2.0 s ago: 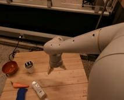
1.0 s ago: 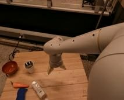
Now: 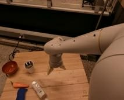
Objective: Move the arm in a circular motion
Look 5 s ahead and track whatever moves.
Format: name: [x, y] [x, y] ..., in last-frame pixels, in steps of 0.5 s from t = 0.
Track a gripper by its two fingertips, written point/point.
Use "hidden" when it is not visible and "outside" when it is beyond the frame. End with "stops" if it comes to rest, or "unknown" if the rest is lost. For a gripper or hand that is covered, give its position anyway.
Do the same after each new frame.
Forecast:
robot's right gripper: [63, 70]/[48, 75] [57, 65]/[48, 70] [51, 56]/[50, 56] [61, 50]/[60, 51] [75, 60]/[74, 60] [69, 72]/[68, 72] [53, 71]/[52, 72] [41, 62]/[40, 62] [55, 50]/[54, 51] [70, 58]/[69, 59] [64, 73]/[63, 73]

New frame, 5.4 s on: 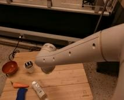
robot's right gripper: [49, 73]/[49, 73] [40, 57]/[40, 58] [57, 43]/[56, 44] [74, 57]/[74, 57] [62, 69]/[62, 69] [43, 70]/[42, 71] [42, 49]/[41, 50] [62, 43]/[62, 44] [78, 62]/[77, 62] [60, 72]/[60, 72] [33, 66]/[33, 67]

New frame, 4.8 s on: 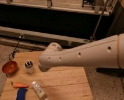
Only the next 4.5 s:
robot's right gripper: [44, 70]/[43, 71] [32, 54]/[32, 54] [56, 44]/[56, 45] [75, 55]/[74, 56] [61, 73]/[60, 73] [37, 83]/[36, 84] [30, 63]/[30, 63] [60, 48]/[59, 48] [71, 56]/[71, 57] [68, 63]/[67, 63]

